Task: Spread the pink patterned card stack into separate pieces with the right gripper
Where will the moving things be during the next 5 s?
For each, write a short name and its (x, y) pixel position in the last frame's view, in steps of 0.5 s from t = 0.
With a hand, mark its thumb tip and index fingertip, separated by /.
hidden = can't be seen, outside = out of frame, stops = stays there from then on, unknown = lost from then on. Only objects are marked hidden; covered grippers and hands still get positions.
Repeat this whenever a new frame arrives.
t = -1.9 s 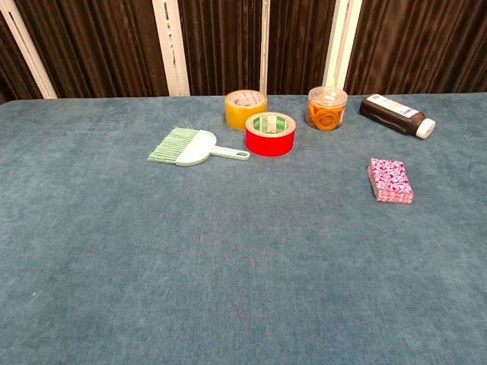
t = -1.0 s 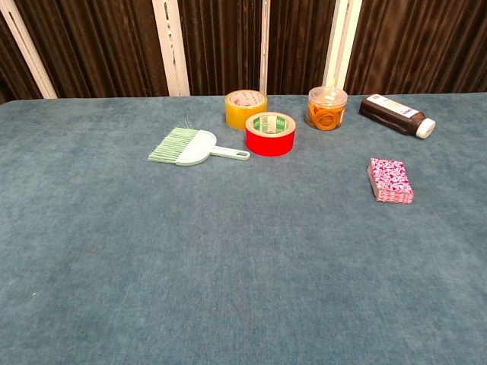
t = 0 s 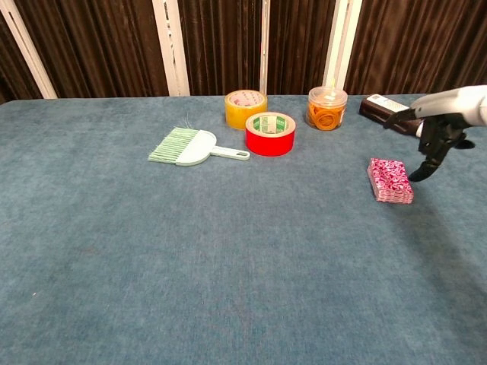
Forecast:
pink patterned card stack: (390, 179) (390, 179) (390, 179) (390, 179) (390, 179) (390, 179) (386, 179) (408, 167) (439, 173) (445, 180) (442, 183)
right robot hand: (410, 179)/(384, 126) (396, 191)/(381, 146) (397, 193)/(385, 156) (395, 195)/(384, 158) (395, 197)/(385, 159) (397, 200)/(389, 161) (393, 201)/(388, 163) (417, 189)/(412, 150) (447, 194)/(442, 157) (455, 199)/(447, 163) (455, 196)/(443, 155)

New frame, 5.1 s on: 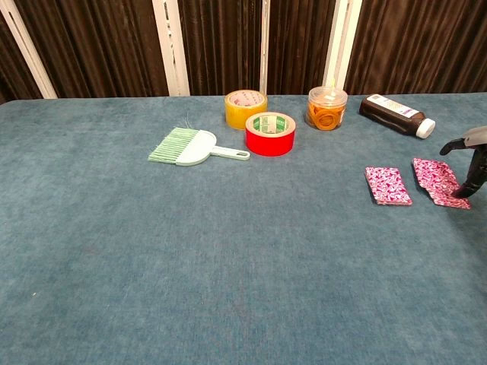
right robot hand: (454, 195)/(442, 153) (431, 195)/(415, 152) (400, 192)/(385, 151) (397, 196)/(384, 171) (398, 196)/(382, 151) (398, 207)/(379, 159) (389, 216)/(370, 167) (390, 214)/(373, 166) (390, 210)/(376, 165) (393, 208)/(381, 166) (396, 207)/(385, 170)

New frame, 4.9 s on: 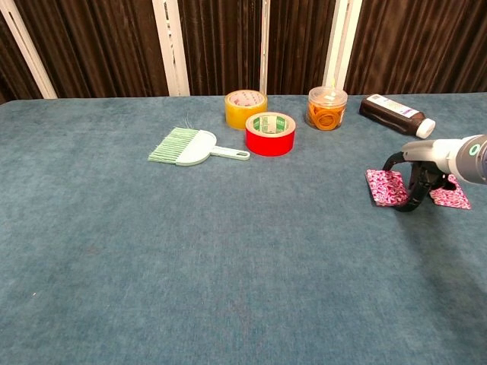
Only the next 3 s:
pink patterned card stack: (388, 188) (385, 186) (391, 187) (407, 197) (424, 215) (422, 221) (422, 221)
right robot hand: (396, 208)/(385, 170) (395, 203)/(385, 167) (404, 207)/(389, 168) (426, 220)/(407, 177) (452, 239)/(427, 187) (460, 237)/(432, 177) (470, 229)/(442, 167)

